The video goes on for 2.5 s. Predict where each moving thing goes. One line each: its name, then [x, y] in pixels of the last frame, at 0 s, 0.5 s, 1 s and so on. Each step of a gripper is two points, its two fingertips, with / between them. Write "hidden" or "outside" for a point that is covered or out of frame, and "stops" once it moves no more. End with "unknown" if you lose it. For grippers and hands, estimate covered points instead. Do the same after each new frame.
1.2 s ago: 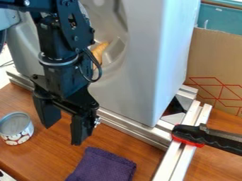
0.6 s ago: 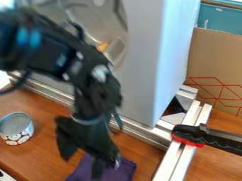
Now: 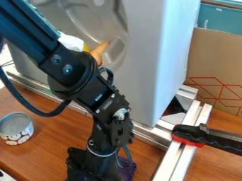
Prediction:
purple folded cloth: [99, 177] [100, 175] [107, 164] [111, 157] [113, 153] [113, 153]
black robot gripper: [76, 180]/[105, 180] [78, 180]/[107, 180] [88, 175]/[118, 180] [88, 161]/[115, 174] [86, 144]/[109, 159] [73, 139]/[96, 155]

